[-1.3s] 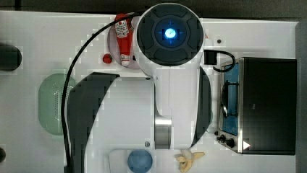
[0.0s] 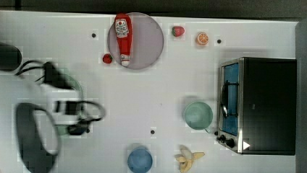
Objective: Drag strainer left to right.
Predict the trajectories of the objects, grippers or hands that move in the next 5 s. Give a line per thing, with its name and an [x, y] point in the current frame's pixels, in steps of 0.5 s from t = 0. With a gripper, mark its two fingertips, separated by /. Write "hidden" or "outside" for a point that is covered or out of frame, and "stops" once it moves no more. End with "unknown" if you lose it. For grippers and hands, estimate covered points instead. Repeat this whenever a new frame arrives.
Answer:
green oval strainer: [61, 104] [61, 104] [61, 104] [78, 105] [77, 104] [76, 102] [85, 101] [98, 102] [121, 103] [139, 103] [152, 103]
gripper: [81, 122]/[63, 99] [46, 133]/[36, 110] [51, 118]/[47, 96] [85, 119]/[86, 100] [87, 113]/[89, 94] [90, 115]/[91, 96] [100, 112]/[103, 93] [114, 113]/[116, 94] [136, 115]/[139, 96] [151, 112]/[153, 93] [165, 113]/[166, 93]

